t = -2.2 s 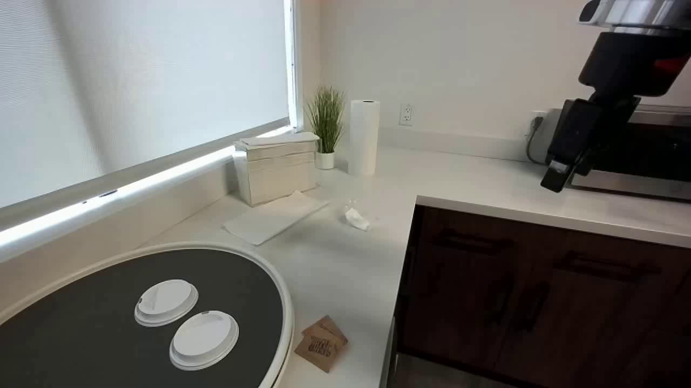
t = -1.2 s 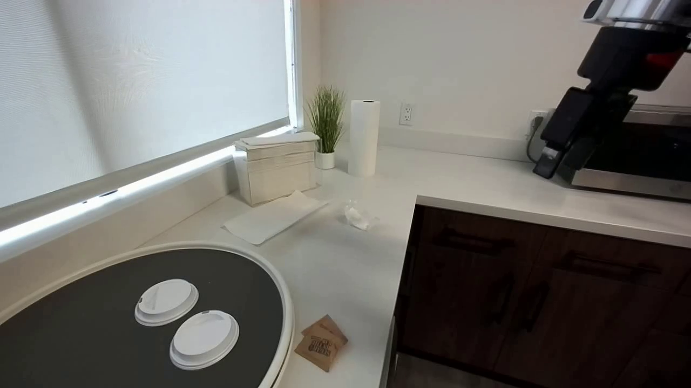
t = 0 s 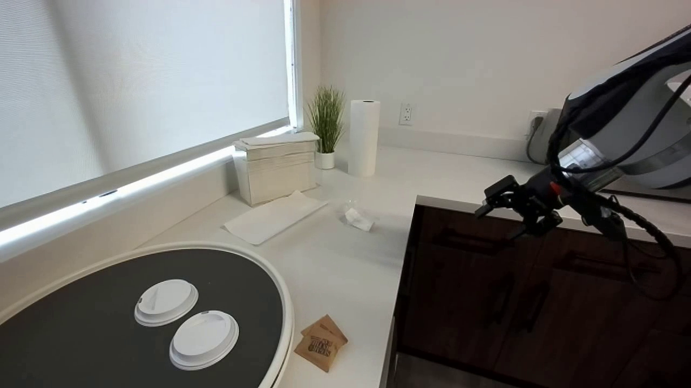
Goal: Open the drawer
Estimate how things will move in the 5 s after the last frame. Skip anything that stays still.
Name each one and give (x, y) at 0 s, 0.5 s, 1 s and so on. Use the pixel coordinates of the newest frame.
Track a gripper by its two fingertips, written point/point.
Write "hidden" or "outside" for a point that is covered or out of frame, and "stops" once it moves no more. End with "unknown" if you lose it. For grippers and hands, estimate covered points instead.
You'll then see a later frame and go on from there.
gripper: (506, 238)/(477, 218) (503, 237)/(475, 217) (502, 240)/(473, 220) (486, 262)/(458, 242) (463, 286)/(438, 268) (457, 289)/(434, 272) (450, 281)/(427, 262) (443, 285)/(421, 265) (436, 287)/(414, 267) (431, 289)/(409, 268) (427, 292)/(406, 271)

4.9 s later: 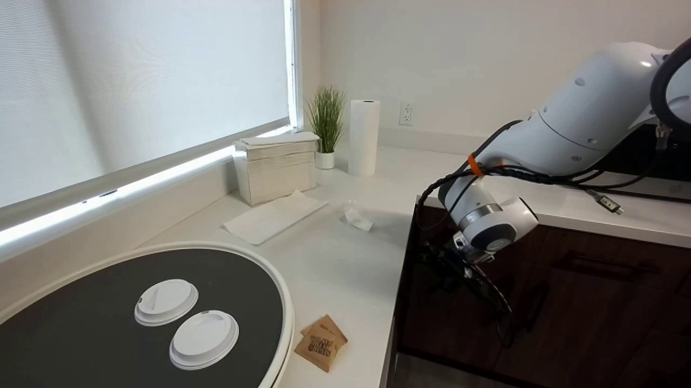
white drawer with brown front: (402, 269) (402, 269) (407, 275) (412, 279) (416, 282) stops
gripper: (428, 291)/(407, 270) (428, 293)/(405, 273) (447, 300)/(423, 282) (469, 303)/(443, 285) (490, 293)/(464, 274) (503, 275)/(477, 254) (501, 264)/(474, 249) (501, 260)/(475, 247) (488, 246)/(470, 245) (463, 238)/(460, 240) (450, 236)/(450, 236)

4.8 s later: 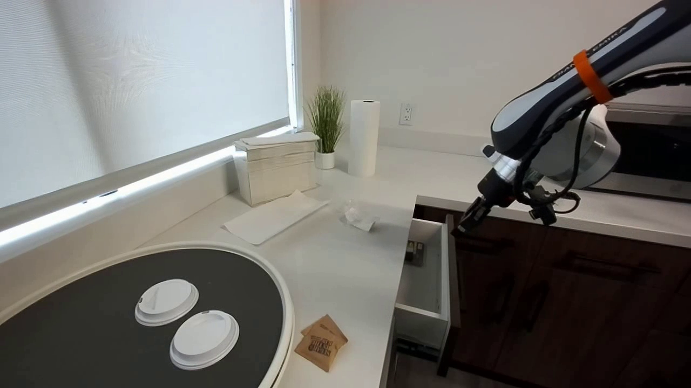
white drawer with brown front: (419, 283) (419, 283) (419, 283) (419, 283) (419, 283) (423, 285) (430, 287) (442, 291) (457, 295) stops
gripper: (454, 236)/(454, 236) (449, 237)/(449, 237) (448, 261)/(448, 261) (439, 266)/(439, 266) (439, 272)/(439, 272) (446, 271)/(446, 271) (460, 272)/(460, 272) (481, 276)/(481, 277) (507, 280)/(507, 280) (506, 270)/(506, 270) (499, 211)/(500, 216)

